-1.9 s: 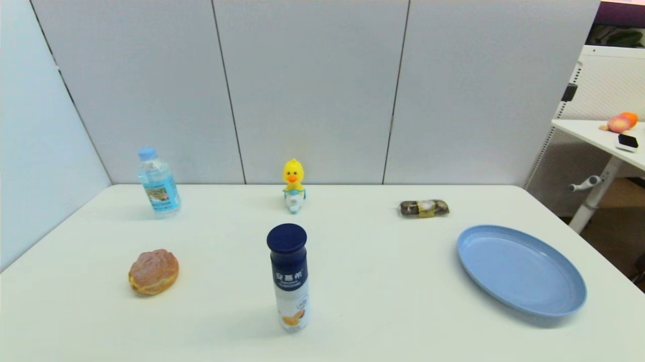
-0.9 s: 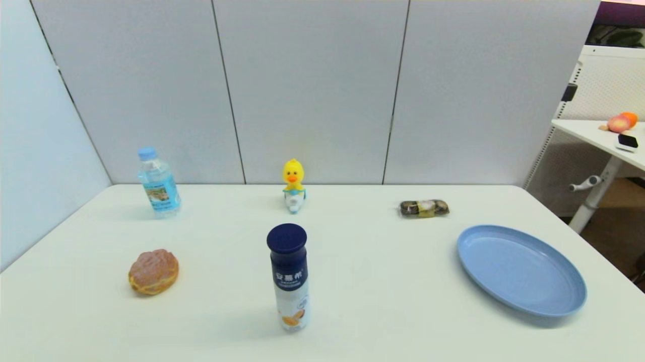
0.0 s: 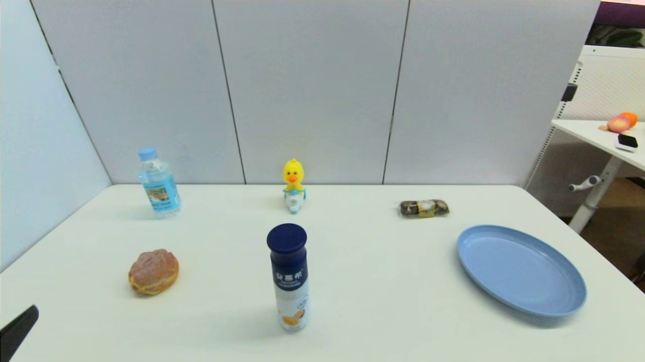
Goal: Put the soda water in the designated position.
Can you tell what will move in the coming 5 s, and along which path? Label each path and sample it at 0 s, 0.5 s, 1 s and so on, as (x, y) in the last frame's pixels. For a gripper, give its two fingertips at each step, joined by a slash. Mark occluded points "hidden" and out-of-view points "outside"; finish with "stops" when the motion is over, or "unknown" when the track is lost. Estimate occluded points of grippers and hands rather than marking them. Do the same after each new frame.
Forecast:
robot's left gripper: outside/(8, 322) (50, 197)/(125, 200) (123, 178)/(177, 181) (123, 185)/(172, 182) (132, 183)/(177, 177) (133, 177)/(176, 171) (141, 174)/(182, 168) (143, 169)/(183, 164) (144, 168)/(184, 164) (145, 168)/(185, 164) (150, 166)/(178, 163)

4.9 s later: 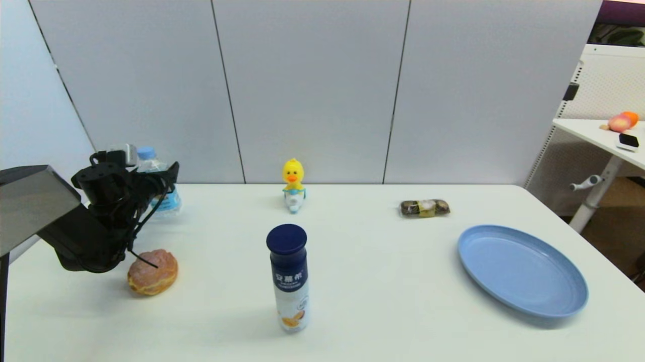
clear water bottle with light blue cap and label: (159, 184) (158, 182) (143, 181) (126, 180) (105, 196) (82, 217) (64, 235) (74, 239) (84, 234) (93, 230) (101, 232)
robot's left gripper: (148, 167)/(180, 163) (153, 166)/(175, 163) (150, 160)/(172, 158) (126, 159)/(152, 158) (74, 176)/(108, 174) (44, 193)/(85, 189) (50, 217)/(90, 212) (62, 221)/(99, 216) (75, 213)/(109, 209) (86, 207)/(118, 204) (93, 211)/(124, 208)

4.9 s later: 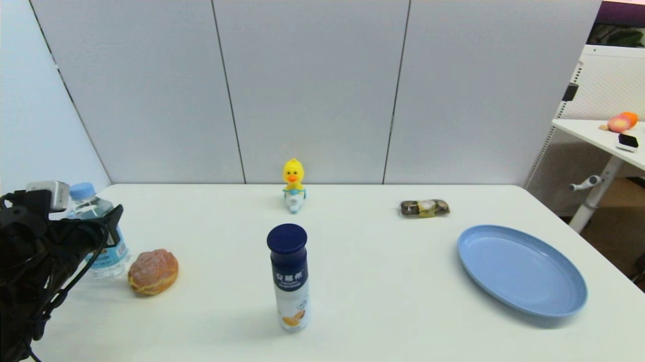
robot's left gripper: (92, 211)/(123, 208) (92, 212)/(122, 209) (90, 216)/(121, 213) (90, 217)/(121, 213) (88, 215)/(120, 212) (77, 219)/(126, 213) (53, 228)/(118, 220) outside/(77, 205) outside/(7, 235) outside outside

